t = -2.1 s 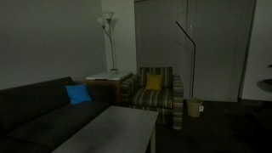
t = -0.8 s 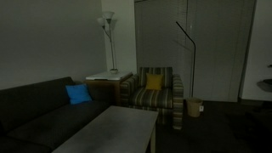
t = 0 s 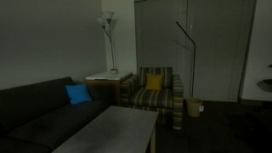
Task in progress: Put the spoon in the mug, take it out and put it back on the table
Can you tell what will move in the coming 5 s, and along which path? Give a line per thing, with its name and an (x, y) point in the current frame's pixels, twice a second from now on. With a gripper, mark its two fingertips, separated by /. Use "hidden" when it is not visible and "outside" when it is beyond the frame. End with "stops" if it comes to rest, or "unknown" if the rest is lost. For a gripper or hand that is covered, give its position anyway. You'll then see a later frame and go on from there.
gripper: outside outside outside outside outside (7, 117)/outside (2, 115)/outside (13, 128)/outside (30, 147)/outside (26, 151)/outside outside

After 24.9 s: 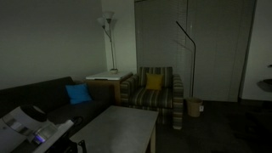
gripper: outside outside outside outside outside outside outside (84, 144)/outside (81, 144)/outside (85, 145)/outside outside

